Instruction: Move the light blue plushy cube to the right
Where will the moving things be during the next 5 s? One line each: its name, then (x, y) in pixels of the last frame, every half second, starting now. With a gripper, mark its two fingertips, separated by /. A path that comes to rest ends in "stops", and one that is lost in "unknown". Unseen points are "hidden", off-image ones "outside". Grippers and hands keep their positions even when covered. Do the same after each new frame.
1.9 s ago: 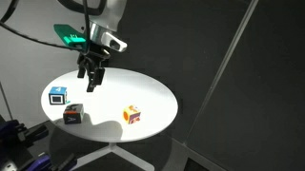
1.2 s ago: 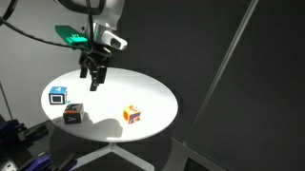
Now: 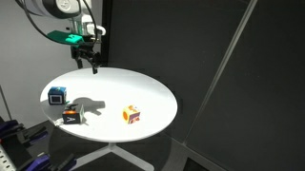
gripper: (94, 74)/(80, 69) (84, 72)/(69, 69) (70, 75)/(53, 73) (61, 78)/(42, 77) (60, 80)/(39, 79) (60, 80)/(39, 80) (61, 80)/(41, 80) (64, 82)/(46, 82) (64, 85)/(46, 85) (65, 87)/(47, 87) (65, 90)/(47, 90)

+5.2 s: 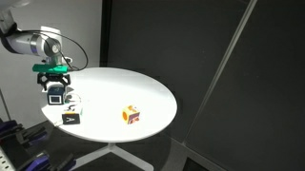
light blue plush cube: (57, 95) (56, 95) (56, 95) (59, 89) (65, 86) (76, 85) (89, 87) (100, 89) (102, 90) (104, 91) (106, 91)
gripper: (64, 91)/(47, 91) (64, 93)/(46, 93) (60, 93)/(52, 93) (60, 87)/(57, 87) (65, 83)/(62, 82) (77, 81)/(75, 80) (91, 82)/(89, 81) (101, 86)/(99, 85) (104, 88)/(102, 87) stops

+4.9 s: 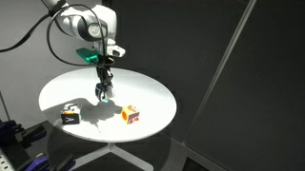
light blue plush cube: (105, 91) (112, 93) (113, 100) (113, 107) (113, 112) (114, 115) (115, 117) (113, 119) (110, 122) stops
gripper: (104, 89)/(103, 87) (112, 90)/(111, 89) (115, 99)/(114, 97) (114, 106)/(113, 105) (113, 109)/(112, 107) (114, 111)/(113, 110) (115, 114)/(114, 107) (116, 114)/(114, 104) (118, 109)/(115, 99) (118, 100)/(112, 92) (112, 98)/(104, 89)

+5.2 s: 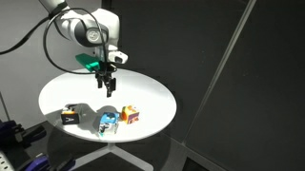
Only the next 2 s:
gripper: (109, 97)/(101, 89) (102, 93)/(93, 85) (95, 85)/(83, 77) (87, 78)/(75, 70) (83, 75)/(70, 67)

